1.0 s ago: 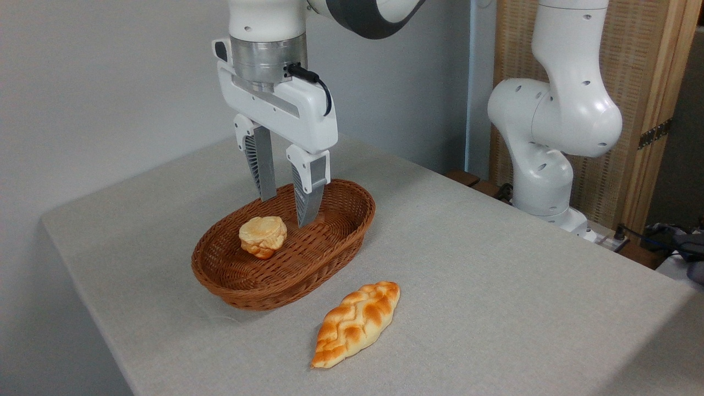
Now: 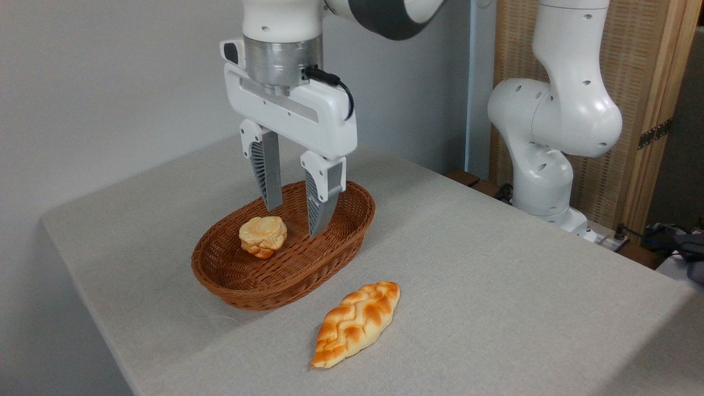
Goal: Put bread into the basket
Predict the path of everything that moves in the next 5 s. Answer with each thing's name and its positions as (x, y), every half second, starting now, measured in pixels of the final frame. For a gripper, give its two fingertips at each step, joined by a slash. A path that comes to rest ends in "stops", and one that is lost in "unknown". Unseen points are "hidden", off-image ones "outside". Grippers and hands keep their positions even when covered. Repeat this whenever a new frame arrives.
braided bread loaf: (355, 323) (355, 323) (355, 323) (355, 323) (355, 323) (355, 323) (353, 322) (348, 320) (338, 309) (307, 266) (282, 238)
robot gripper: (273, 210)/(313, 236) (295, 260)/(342, 288) (322, 296)/(368, 329) (321, 315)/(363, 348) (315, 319)/(354, 353) (314, 323)/(350, 355) (315, 324)/(346, 350) (315, 323)/(337, 341) (309, 313)/(324, 324) (278, 266)/(291, 278) (253, 227)/(266, 241)

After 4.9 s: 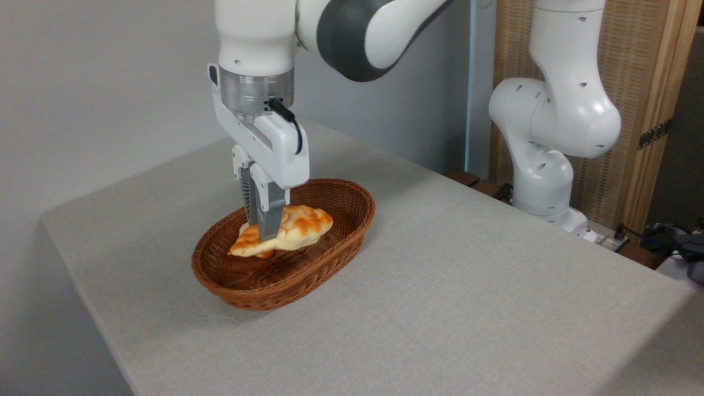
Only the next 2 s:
braided bread loaf: (283, 231) (280, 264) stops
robot gripper: (254, 229)/(265, 241) (250, 220)/(269, 240) (245, 212)/(269, 236) (247, 207)/(278, 233) (248, 205)/(283, 231)

